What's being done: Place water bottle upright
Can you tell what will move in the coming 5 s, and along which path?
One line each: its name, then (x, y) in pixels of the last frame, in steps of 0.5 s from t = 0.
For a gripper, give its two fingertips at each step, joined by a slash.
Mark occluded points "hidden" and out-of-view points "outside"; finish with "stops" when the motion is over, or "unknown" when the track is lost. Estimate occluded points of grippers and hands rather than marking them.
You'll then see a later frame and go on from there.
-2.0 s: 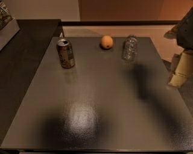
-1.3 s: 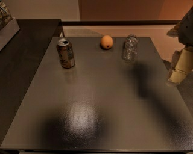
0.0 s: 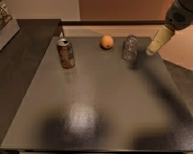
clear plastic water bottle: (130, 48) (127, 48) (123, 47) (122, 47) (126, 47) (128, 48) (128, 48) (125, 47) (123, 47) (125, 47) (127, 47)
robot gripper: (149, 52)/(172, 24) (139, 48)/(167, 28) (131, 44)/(163, 31) (125, 41)/(159, 32) (122, 39)/(158, 34) (121, 39)/(158, 36) (123, 40)/(160, 40) (121, 41)/(156, 40) (117, 42)/(152, 40) (117, 44)/(150, 41) (118, 45)/(148, 42)

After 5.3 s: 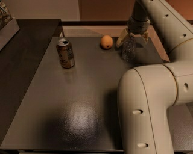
clear plastic water bottle: (129, 48) (134, 46) (138, 43) (139, 39) (138, 31) (135, 24) (131, 19) (131, 18) (130, 19) (130, 19) (131, 20)
robot gripper: (118, 46)/(146, 43) (126, 47)/(144, 44) (130, 45)/(144, 41) (131, 39)/(144, 35) (130, 32)/(140, 27) (128, 28)/(137, 22) (125, 25)/(134, 17) (125, 24)/(134, 15) (124, 25)/(135, 16) (124, 25)/(134, 15) (124, 26)/(136, 16)

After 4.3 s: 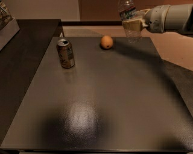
clear plastic water bottle: (129, 18) (130, 20) (130, 23) (131, 29) (133, 33) (132, 36) (132, 40) (132, 42) (131, 45) (130, 47) (129, 49)
robot gripper: (123, 24)/(134, 15) (124, 25)/(135, 16) (124, 29)/(137, 20) (125, 34)/(138, 26) (126, 38)/(140, 30) (126, 42)/(139, 34) (125, 45)/(139, 37) (125, 47)/(138, 40) (124, 50)/(137, 42) (123, 54)/(138, 42) (122, 60)/(141, 38)

